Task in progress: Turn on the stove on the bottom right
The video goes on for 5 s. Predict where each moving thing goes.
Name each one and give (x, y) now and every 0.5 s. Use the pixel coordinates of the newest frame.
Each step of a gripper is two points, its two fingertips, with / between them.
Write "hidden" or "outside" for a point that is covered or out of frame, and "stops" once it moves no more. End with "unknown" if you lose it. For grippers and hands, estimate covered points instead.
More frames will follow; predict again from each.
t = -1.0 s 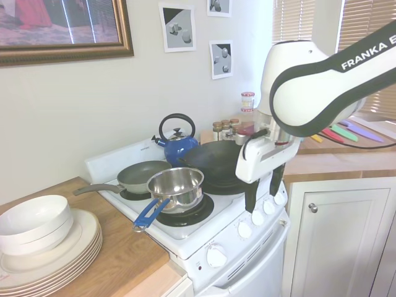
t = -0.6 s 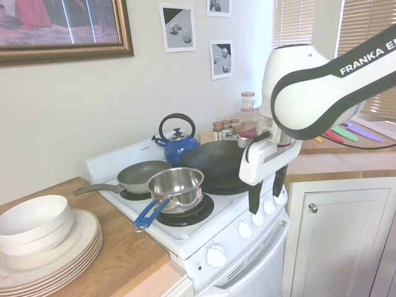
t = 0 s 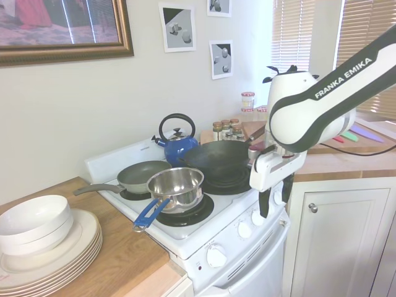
robot gripper: (264, 217)/(285, 202) (269, 211)/(289, 197) (278, 208)/(291, 200) (288, 204)/(295, 199) (290, 197)/(294, 195) (289, 193)/(293, 190) (286, 195)/(290, 193) (285, 197)/(289, 196) (284, 192)/(288, 191) (283, 193)/(287, 191) (280, 193)/(285, 192)

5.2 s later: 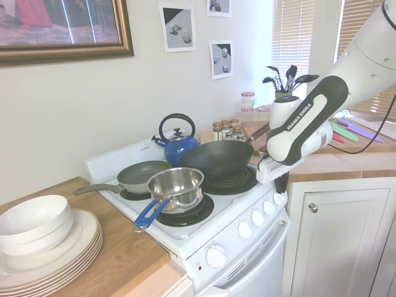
robot gripper: (280, 194)/(284, 192) (278, 197)/(282, 195) (276, 200)/(280, 198) (277, 202)/(280, 200) (279, 204)/(282, 203) (281, 205)/(283, 204) (284, 206)/(286, 204) (289, 206)/(291, 204) (291, 202)/(292, 201) (287, 209)/(290, 207) (283, 212)/(292, 207)

